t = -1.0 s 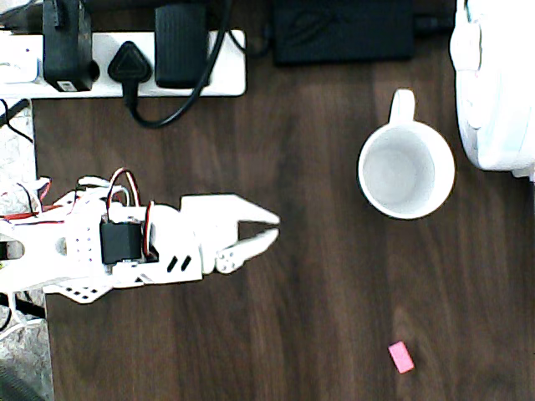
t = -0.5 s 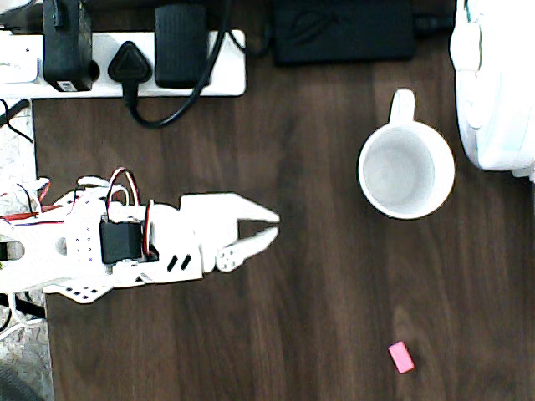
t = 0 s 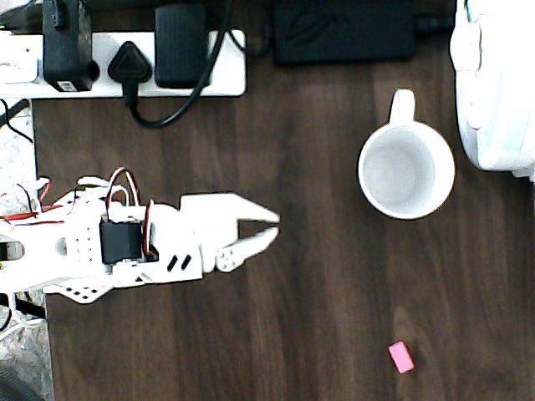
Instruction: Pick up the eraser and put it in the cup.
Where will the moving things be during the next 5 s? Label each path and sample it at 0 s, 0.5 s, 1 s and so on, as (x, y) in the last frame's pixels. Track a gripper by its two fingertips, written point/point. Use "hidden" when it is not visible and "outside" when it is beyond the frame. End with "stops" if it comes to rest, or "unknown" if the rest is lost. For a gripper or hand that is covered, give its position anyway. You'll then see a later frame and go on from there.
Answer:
pink eraser: (401, 357) (401, 357) (401, 357) (401, 357) (401, 357) hidden hidden hidden (431, 246) (418, 179) (402, 186)
white robot gripper: (278, 219)/(277, 229) (279, 221)/(277, 231) (315, 260)/(308, 276) (376, 321)/(358, 348) (393, 337)/(366, 370) (405, 346)/(376, 383) (405, 347)/(385, 373) (409, 327)/(400, 344) (435, 233)/(426, 255) (421, 167)/(417, 189) (406, 156)/(402, 172)

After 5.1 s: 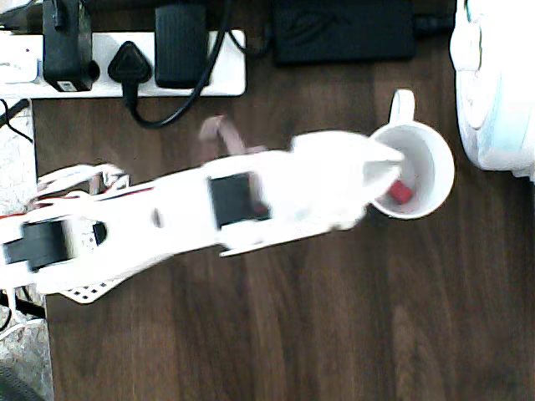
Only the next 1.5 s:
white robot gripper: (403, 157)/(399, 170) (313, 220)/(310, 230) (283, 231)/(280, 241) (282, 230)/(279, 239)

